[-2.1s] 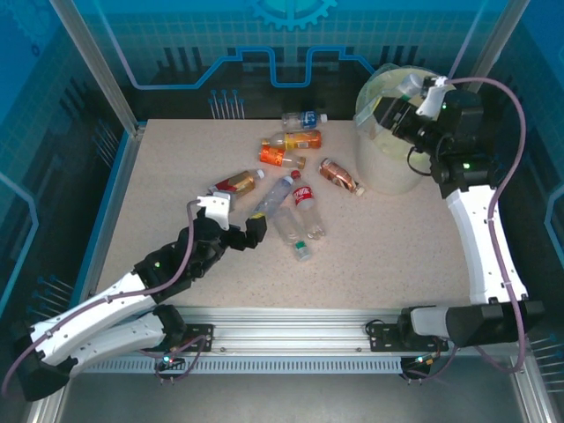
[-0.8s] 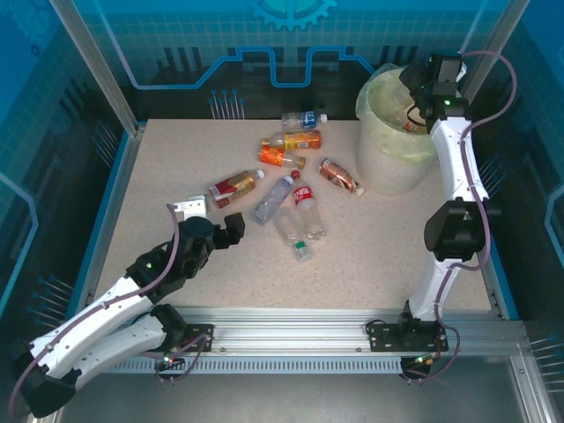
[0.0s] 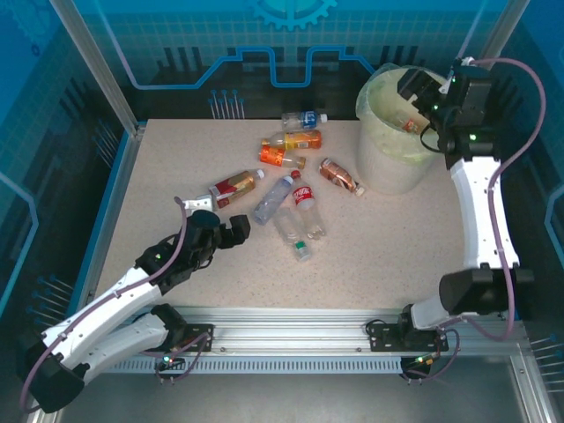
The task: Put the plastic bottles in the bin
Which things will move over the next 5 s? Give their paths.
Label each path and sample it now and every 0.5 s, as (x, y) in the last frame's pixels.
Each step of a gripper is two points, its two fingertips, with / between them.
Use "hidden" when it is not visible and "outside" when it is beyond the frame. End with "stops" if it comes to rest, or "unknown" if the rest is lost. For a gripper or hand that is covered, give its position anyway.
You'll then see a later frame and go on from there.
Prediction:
brown coffee bottle: (340, 176) (340, 176) (340, 176) (340, 176) (340, 177) (340, 178) (340, 180) (332, 170) (337, 149) (388, 103) (407, 96)
robot's left gripper: (211, 225)/(242, 219) (210, 224)/(240, 217) (209, 225)/(239, 216) (207, 226)/(237, 217) (205, 227)/(235, 217) (205, 227)/(234, 217) (221, 225)/(248, 218) (242, 219)/(265, 219) (244, 219)/(266, 219) (240, 218)/(264, 217) (237, 220)/(261, 218)
robot's right gripper: (407, 79)/(432, 98) (329, 148)/(358, 143) (316, 187)/(342, 177) (320, 176)/(340, 164) (319, 182)/(335, 170) (322, 185)/(335, 175) (319, 178)/(332, 169) (307, 160)/(322, 151) (307, 136)/(324, 128) (377, 80)/(395, 81) (407, 69)/(423, 75)

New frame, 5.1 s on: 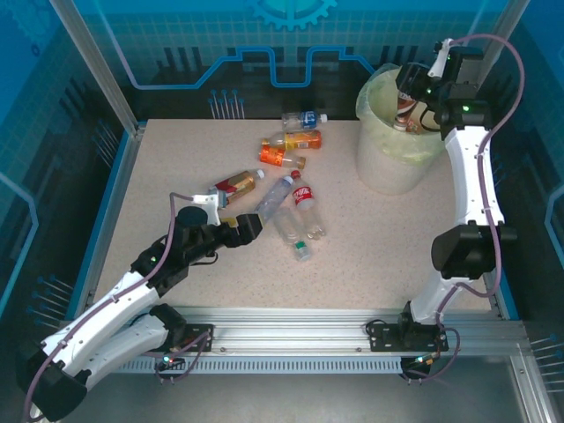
bluish bottle with white cap: (272, 200) (272, 200) (272, 200) (272, 200) (272, 200) (272, 200) (272, 200) (273, 200) (273, 198) (269, 190) (276, 181)
Coca-Cola bottle: (307, 206) (307, 206) (307, 206) (307, 206) (307, 206) (307, 206) (307, 206) (313, 204) (325, 200) (329, 198) (323, 200)
clear bottle with green band: (291, 233) (291, 233) (291, 233) (291, 233) (291, 233) (291, 233) (291, 234) (292, 238) (294, 243) (293, 246) (291, 249)
robot's left gripper: (235, 220)/(259, 218) (232, 223)/(258, 219) (233, 229)/(259, 224) (232, 232)/(259, 225) (237, 230)/(265, 223) (242, 226)/(271, 224) (243, 209)/(267, 215) (256, 206)/(276, 218) (258, 213)/(270, 220) (253, 209)/(265, 214) (273, 204)/(282, 209)
robot's right gripper: (403, 74)/(418, 79) (382, 87)/(398, 92) (373, 94)/(394, 101) (379, 101)/(407, 106) (360, 167)/(387, 167) (355, 193)/(381, 196) (359, 193)/(386, 194) (360, 193)/(388, 193) (361, 193)/(390, 194) (354, 190)/(380, 188) (317, 198)/(338, 189)

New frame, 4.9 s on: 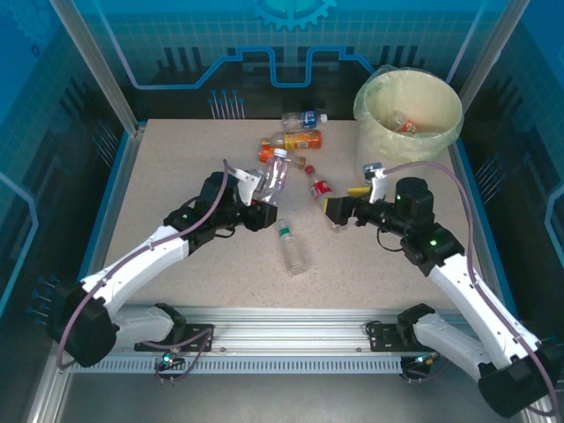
bluish bottle with white cap: (272, 182) (292, 180) (302, 191) (314, 183) (326, 176) (350, 148) (388, 107) (406, 107) (405, 119) hidden hidden
Coca-Cola bottle: (325, 199) (316, 204) (308, 206) (308, 206) (308, 206) (310, 205) (313, 205) stops
robot's left gripper: (266, 206)/(277, 210) (287, 209)/(293, 214) (297, 220)/(300, 227) (292, 217)/(302, 231) (273, 205)/(290, 220) (228, 202)/(257, 208) (212, 208)/(244, 209) (205, 213)/(237, 212) (204, 214)/(236, 212) (204, 215)/(235, 212) (204, 219)/(236, 215)
robot's right gripper: (326, 199)/(348, 191) (297, 191)/(315, 178) (283, 185)/(296, 178) (289, 181)/(301, 177) (304, 173)/(319, 168) (329, 136)/(349, 130) (390, 74)/(412, 74) (405, 77)/(427, 76) (422, 81)/(443, 79) (437, 93)/(460, 94) (426, 100)/(458, 101)

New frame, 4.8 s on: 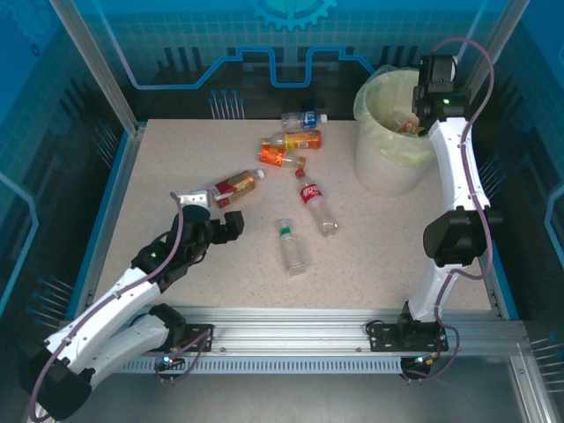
Coca-Cola bottle: (316, 204) (314, 204) (314, 204) (314, 204) (315, 204) (316, 204) (319, 199) (324, 183) (350, 151) (392, 113) (424, 82)
robot's left gripper: (204, 218)/(236, 214) (203, 220)/(235, 215) (203, 218)/(235, 211) (205, 220)/(235, 211) (205, 221)/(235, 212) (206, 219)/(235, 211) (208, 221)/(237, 212) (222, 224)/(250, 218) (232, 227)/(260, 220) (243, 239)/(270, 232) (245, 244)/(272, 237)
robot's right gripper: (429, 99)/(458, 100) (419, 104)/(460, 107) (367, 151)/(403, 151) (312, 213)/(341, 206) (296, 203)/(323, 193) (299, 205)/(319, 196) (306, 195)/(321, 189) (308, 178)/(324, 172) (338, 140)/(356, 138) (389, 89)/(409, 92) (418, 63)/(435, 69)

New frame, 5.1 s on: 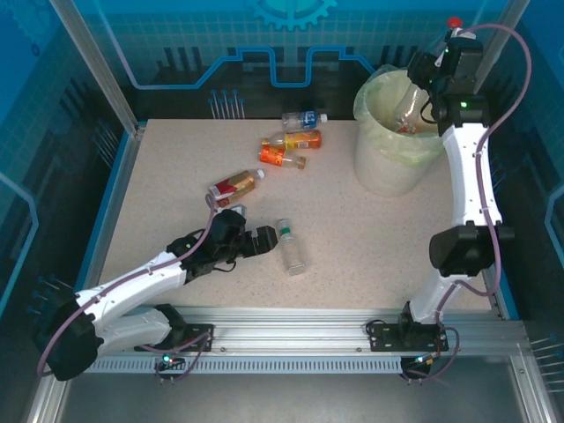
Coca-Cola bottle: (426, 81) (413, 92) (398, 113) (404, 124) stops
clear bottle with green band: (291, 249) (291, 249) (291, 249) (291, 249) (291, 249) (290, 249) (289, 247) (293, 227) (298, 204) (298, 201) (301, 200)
robot's left gripper: (245, 244)/(272, 237) (244, 247)/(271, 240) (255, 252)/(283, 247) (263, 253)/(293, 252) (275, 255)/(307, 261) (270, 259)/(299, 265) (276, 263)/(292, 266) (283, 247)/(298, 253) (283, 217)/(297, 228) stops
robot's right gripper: (419, 61)/(436, 68) (399, 73)/(415, 78) (381, 85)/(407, 89) (383, 89)/(416, 92) (370, 121)/(403, 122) (357, 160)/(389, 157) (346, 189)/(375, 189) (330, 192)/(357, 194) (294, 205)/(318, 202) (286, 202)/(303, 202) (289, 204)/(301, 204)

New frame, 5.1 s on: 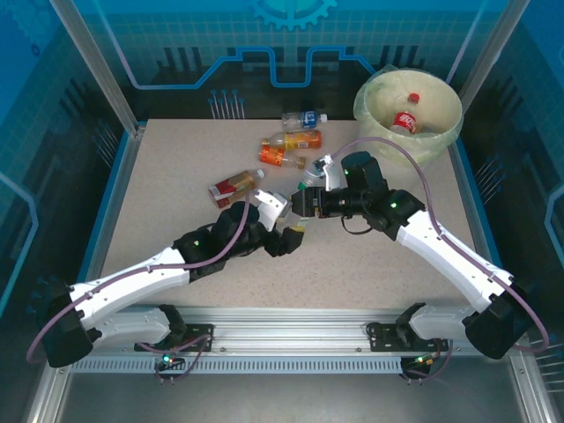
clear bottle with green band: (301, 200) (315, 185) (348, 149) (394, 104) (422, 88) (417, 104) (409, 127) (414, 134) stops
robot's left gripper: (285, 216)/(302, 230) (277, 210)/(303, 230) (235, 205)/(267, 214) (218, 210)/(251, 212) (208, 217)/(241, 216) (202, 221)/(234, 217) (199, 223)/(231, 218) (200, 225)/(233, 219) (198, 202)/(229, 192) (183, 165)/(212, 151) (193, 158)/(220, 150)
robot's right gripper: (289, 203)/(301, 203) (297, 190)/(310, 189) (334, 149)/(350, 149) (383, 97)/(402, 99) (416, 79)/(436, 85) (420, 79)/(440, 82) (410, 83)/(440, 88) (393, 84)/(427, 90) (375, 107)/(408, 110) (359, 161)/(390, 160) (357, 176)/(386, 174)

